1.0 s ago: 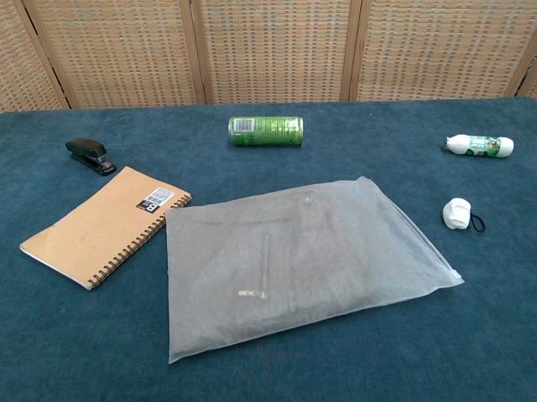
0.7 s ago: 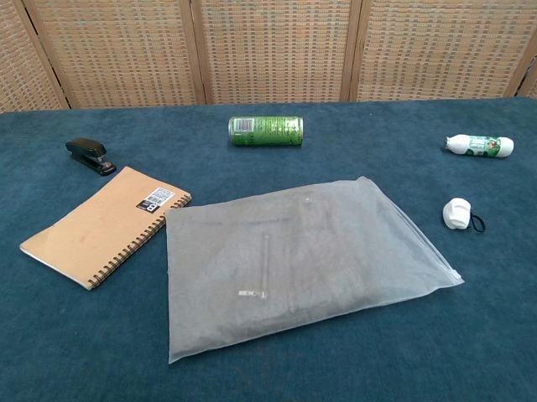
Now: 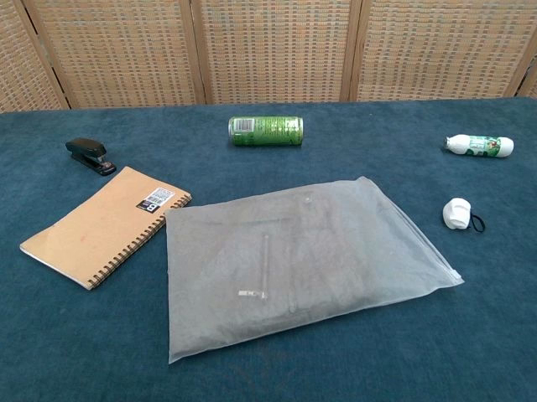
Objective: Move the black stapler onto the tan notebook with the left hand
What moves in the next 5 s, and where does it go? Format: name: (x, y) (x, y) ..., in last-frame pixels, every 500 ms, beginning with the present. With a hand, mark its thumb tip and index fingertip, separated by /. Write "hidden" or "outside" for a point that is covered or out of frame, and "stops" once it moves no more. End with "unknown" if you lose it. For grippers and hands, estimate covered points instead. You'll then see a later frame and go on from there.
black stapler: (91, 157) (91, 157) (91, 157) (91, 157) (91, 157) (87, 156) (92, 145) (120, 145) (115, 165) (81, 177) (83, 206)
left robot hand: outside outside outside (37, 139)/(66, 107) (72, 155)/(97, 132) (90, 159)/(108, 147) (103, 146)/(116, 140) (126, 148)/(140, 140) (118, 171)/(134, 162) (84, 183)/(100, 176) (86, 211)/(102, 206)

